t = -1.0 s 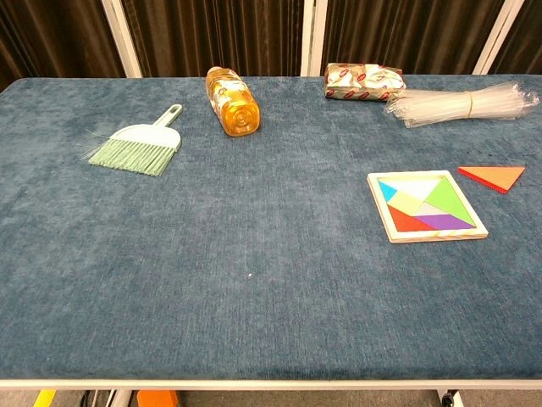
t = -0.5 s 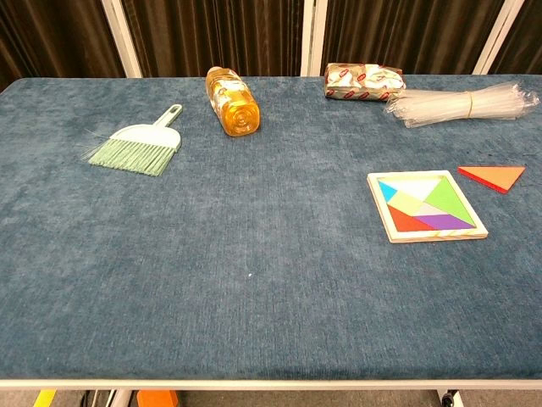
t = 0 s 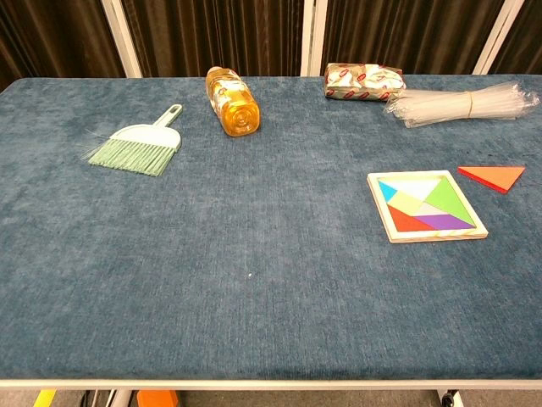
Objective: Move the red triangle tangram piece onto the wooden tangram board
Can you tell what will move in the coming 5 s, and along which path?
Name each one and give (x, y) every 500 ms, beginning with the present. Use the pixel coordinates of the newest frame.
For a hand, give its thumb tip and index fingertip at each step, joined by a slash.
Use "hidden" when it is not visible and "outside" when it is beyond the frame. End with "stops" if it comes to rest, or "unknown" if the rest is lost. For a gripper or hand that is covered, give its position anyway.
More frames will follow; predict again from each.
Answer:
red triangle tangram piece: (496, 176) (496, 176) (496, 176) (495, 176) (495, 177) (493, 171) (462, 166) (425, 173) (412, 181) stops
five-fingered robot hand: outside (533, 192)/(496, 127) (513, 194)/(478, 135) (506, 193)/(475, 159) (506, 195)/(479, 167) (504, 190)/(480, 161) (474, 185)/(449, 155) (438, 192)/(412, 162) (425, 200)/(399, 170) (425, 201)/(400, 171) (427, 199)/(397, 158)

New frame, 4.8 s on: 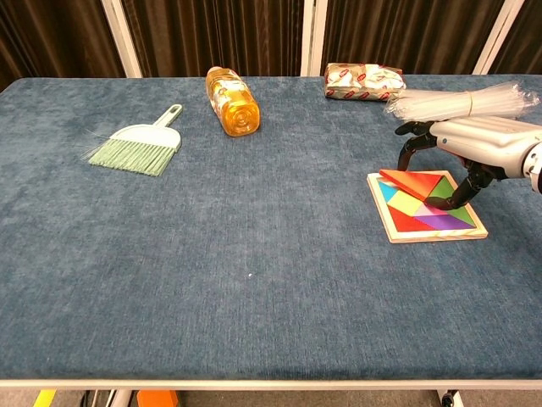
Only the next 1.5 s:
five-fingered robot hand: (426, 200)/(401, 171) (427, 197)/(390, 138) (413, 191)/(374, 125) (413, 190)/(375, 124)

